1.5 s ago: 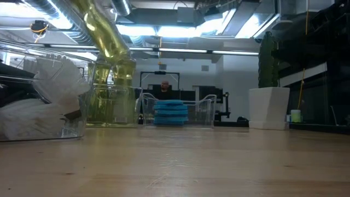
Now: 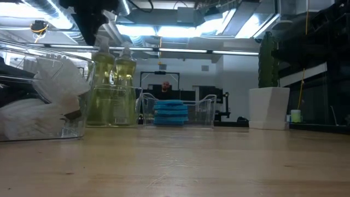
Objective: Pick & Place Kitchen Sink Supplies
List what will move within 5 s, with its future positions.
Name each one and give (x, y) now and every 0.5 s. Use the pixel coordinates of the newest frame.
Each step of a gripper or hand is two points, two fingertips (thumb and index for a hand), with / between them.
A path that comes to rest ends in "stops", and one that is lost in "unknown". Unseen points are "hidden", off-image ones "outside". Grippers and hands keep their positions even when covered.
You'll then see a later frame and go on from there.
clear plastic bin: (42, 92) (42, 92) (42, 92) (42, 92) (42, 92) (42, 92) (42, 92) (42, 92) (42, 92) (45, 92) (81, 96)
black dish brush with scraper: (39, 92) (39, 92) (39, 92) (39, 92) (39, 92) (39, 92) (39, 92) (39, 92) (40, 92) (44, 92) (99, 102)
black round-headed dish brush: (11, 79) (11, 79) (11, 79) (11, 79) (11, 79) (11, 79) (11, 79) (11, 79) (12, 79) (15, 79) (47, 79)
white-bristled dish brush: (25, 116) (25, 116) (25, 116) (25, 116) (25, 116) (25, 116) (25, 116) (25, 116) (25, 116) (29, 116) (78, 115)
human hand: outside outside outside outside outside outside outside outside outside (2, 55)/(44, 37) (52, 58)/(88, 60)
robot's left gripper: (92, 46)/(90, 46) (89, 38)/(85, 37) (103, 15)/(101, 7) (144, 13)/(140, 3) (124, 54)/(117, 45) (110, 44)/(105, 36) (102, 43)/(101, 39) (98, 54)/(96, 53) (97, 55)/(93, 54) (98, 54)/(94, 53) (98, 45)/(95, 43)

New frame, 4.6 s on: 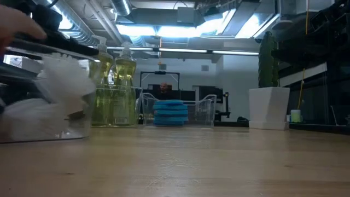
clear plastic bin: (45, 92) (90, 97) (241, 101) (298, 108) (307, 112) stops
black dish brush with scraper: (45, 92) (112, 104) (293, 112) hidden hidden hidden (172, 68) (148, 89) (118, 115) (112, 120) (112, 120)
black round-headed dish brush: (15, 79) (55, 79) (213, 83) (298, 83) (306, 74) (219, 68) (132, 61) (102, 92) (85, 131) (82, 139) (82, 139)
white-bristled dish brush: (30, 116) (90, 115) (238, 115) (314, 105) (329, 96) stops
human hand: (2, 55)/(44, 37) (65, 59)/(98, 66) (282, 49)/(316, 59) outside outside outside (94, 85)/(134, 92) outside outside outside outside
robot's left gripper: (98, 52)/(95, 51) (98, 46)/(95, 45) (98, 58)/(94, 55) stops

